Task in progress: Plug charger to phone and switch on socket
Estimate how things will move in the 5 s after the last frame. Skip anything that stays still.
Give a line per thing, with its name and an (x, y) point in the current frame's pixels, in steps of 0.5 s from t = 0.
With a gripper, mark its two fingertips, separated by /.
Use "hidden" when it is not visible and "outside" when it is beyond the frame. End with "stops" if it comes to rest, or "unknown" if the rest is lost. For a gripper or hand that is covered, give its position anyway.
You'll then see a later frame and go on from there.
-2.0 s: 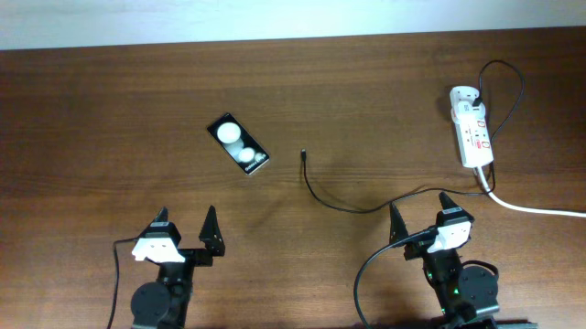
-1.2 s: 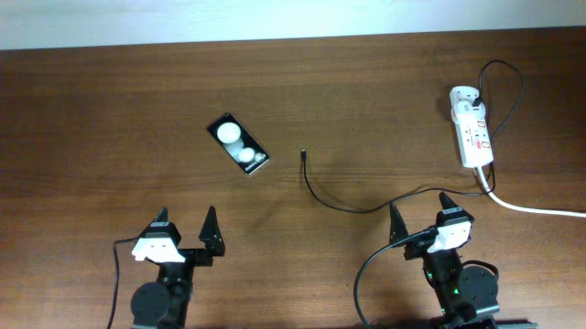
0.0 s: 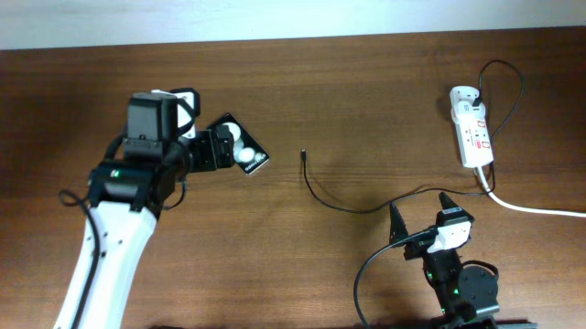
black Galaxy smartphone: (238, 143) (238, 143) (238, 143) (238, 143) (238, 143) (238, 143) (238, 143) (238, 144) (241, 144) (258, 142) (278, 148)
robot's left gripper: (181, 144)/(228, 139) (190, 160)/(231, 141) (217, 151)/(253, 131) (222, 157)/(254, 137) (225, 158)/(256, 138) (222, 157)/(252, 135) (222, 153)/(249, 134) (223, 152)/(246, 135) (225, 153)/(247, 136) (241, 143)/(265, 128) (270, 144)/(297, 133)

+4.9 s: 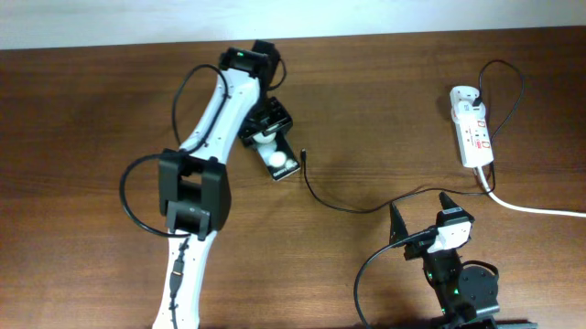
black Galaxy smartphone: (272, 148) (296, 149) (294, 161) (288, 164) (278, 168) (278, 168) (278, 168) (281, 168) stops
robot's left gripper: (257, 148)/(283, 135) (280, 140)/(309, 137) (281, 154)/(309, 151) (271, 165)/(310, 162) (278, 168)/(301, 166) (271, 156)/(312, 151) (251, 150)/(292, 151) (244, 165)/(283, 169) (256, 167)/(295, 170) (261, 164)/(301, 164) (247, 159)/(288, 159)

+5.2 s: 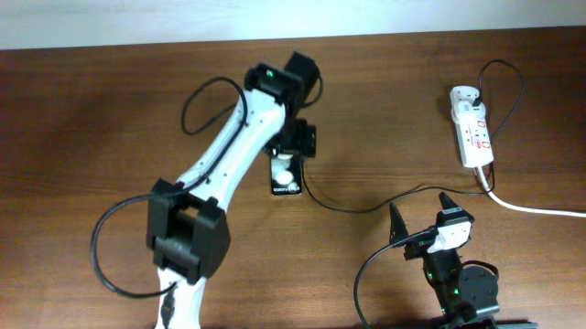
black Galaxy smartphone: (286, 167) (286, 167) (286, 167) (286, 167) (286, 167) (286, 167) (286, 167) (284, 167) (269, 160) (241, 129) (250, 132)
black charger cable: (438, 187) (438, 187) (438, 187) (438, 187) (438, 187) (438, 187) (438, 187) (437, 187) (434, 181) (427, 166) (435, 171)
robot's left gripper: (256, 150)/(300, 153) (256, 157)/(296, 156) (260, 170)/(299, 169) (269, 169)/(308, 169) (260, 165)/(298, 162) (263, 166)/(301, 164) (266, 169)/(305, 170) (270, 168)/(300, 169) (253, 163)/(281, 161) (221, 124)/(246, 117) (228, 118)/(267, 111)

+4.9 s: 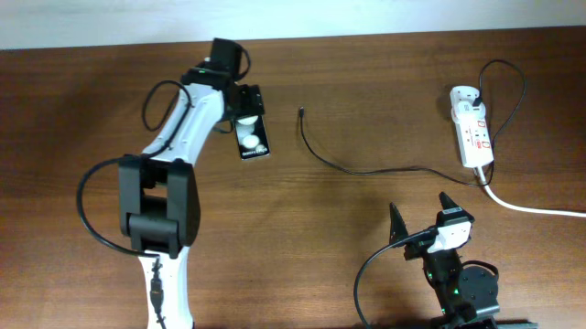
black Galaxy smartphone: (250, 132) (250, 132) (248, 132) (250, 137) (262, 145) (274, 164) (277, 165) (277, 163) (277, 160) stops
robot's left gripper: (217, 117)/(254, 108) (234, 131)/(271, 126) (231, 136)/(265, 127) (231, 135)/(258, 128) (236, 142)/(263, 136) (263, 165)/(292, 162) (268, 172)/(294, 159) (266, 173)/(291, 158) (269, 166)/(294, 151) stops
robot's right gripper: (393, 204)/(439, 194) (393, 204)/(439, 194) (393, 204)/(439, 194) (393, 204)/(439, 194) (393, 204)/(439, 194) (393, 204)/(439, 194) (393, 204)/(439, 194) (393, 204)/(439, 194) (376, 212)/(398, 207) (346, 214)/(368, 202) (286, 171)/(318, 175)

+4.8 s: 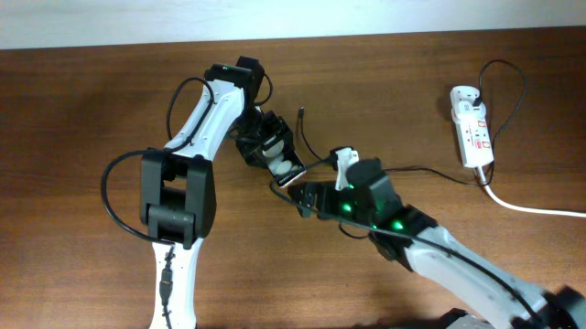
black Galaxy smartphone: (278, 157) (278, 157) (308, 151) (331, 141) (294, 138) (262, 138) (260, 133) (266, 129) (263, 127) (253, 127) (243, 128)
robot's left gripper: (268, 166)/(292, 149) (269, 166)/(292, 148) (255, 149)/(289, 125) (261, 159)/(290, 148) (268, 155)/(279, 135) (265, 136)/(265, 114) (264, 129)/(264, 126) (258, 141)/(258, 141) (287, 129)/(287, 129) (257, 127)/(257, 127) (245, 127)/(245, 127)
robot's right gripper: (290, 189)/(323, 186) (283, 162)/(302, 169) (306, 164)/(307, 164) (355, 152)/(355, 152) (296, 144)/(296, 145) (283, 144)/(284, 144) (283, 138)/(283, 138) (314, 156)/(341, 161) (340, 172)/(378, 172) (308, 119)/(341, 116) (291, 125)/(312, 120)

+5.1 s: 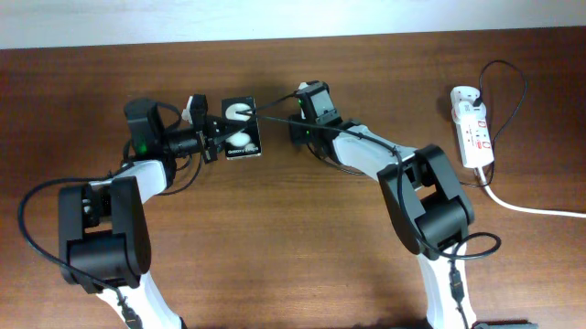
black Galaxy smartphone: (241, 128) (283, 139) (311, 146) (313, 140) (306, 129) (300, 118) (295, 111) stops
black charger cable: (435, 171) (471, 171) (493, 173) (487, 176) (470, 181) (454, 186) (444, 188) stops
robot's left gripper: (245, 127)/(245, 127) (250, 128)/(250, 128) (322, 147)/(322, 147) (319, 135)/(319, 135) (299, 110)/(299, 110) stops
robot's right gripper: (292, 121)/(310, 118) (356, 140)/(356, 140) (398, 200)/(398, 200) (382, 206)/(382, 206) (305, 188)/(306, 188) (307, 176)/(307, 176) (308, 170)/(308, 170) (306, 173)/(306, 173) (305, 173)/(305, 173) (306, 171)/(306, 171) (307, 169)/(307, 169)

